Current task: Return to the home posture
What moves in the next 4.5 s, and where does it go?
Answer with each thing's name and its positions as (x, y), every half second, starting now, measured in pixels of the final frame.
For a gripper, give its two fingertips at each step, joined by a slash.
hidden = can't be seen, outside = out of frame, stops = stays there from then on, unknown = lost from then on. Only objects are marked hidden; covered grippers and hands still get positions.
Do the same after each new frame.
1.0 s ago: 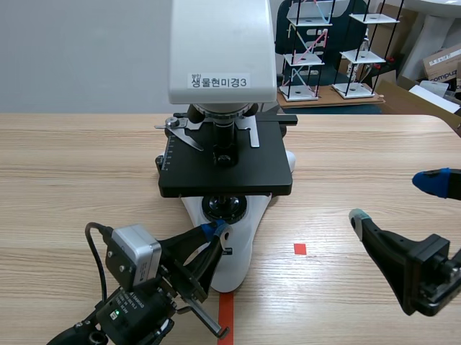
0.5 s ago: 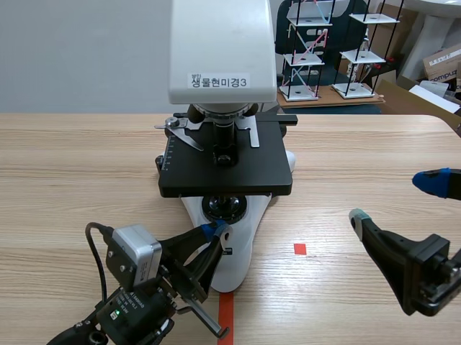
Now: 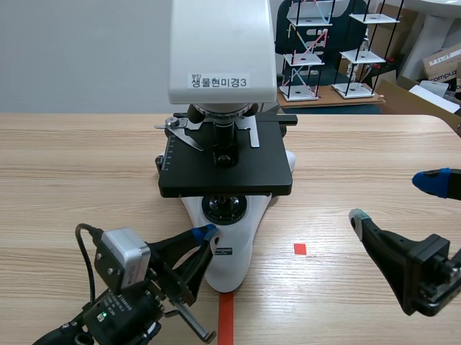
robot's left gripper: (214, 236)/(214, 236) (173, 265)/(173, 265) (111, 253)/(113, 258) (16, 192)/(54, 254) (13, 188)/(59, 263) stops

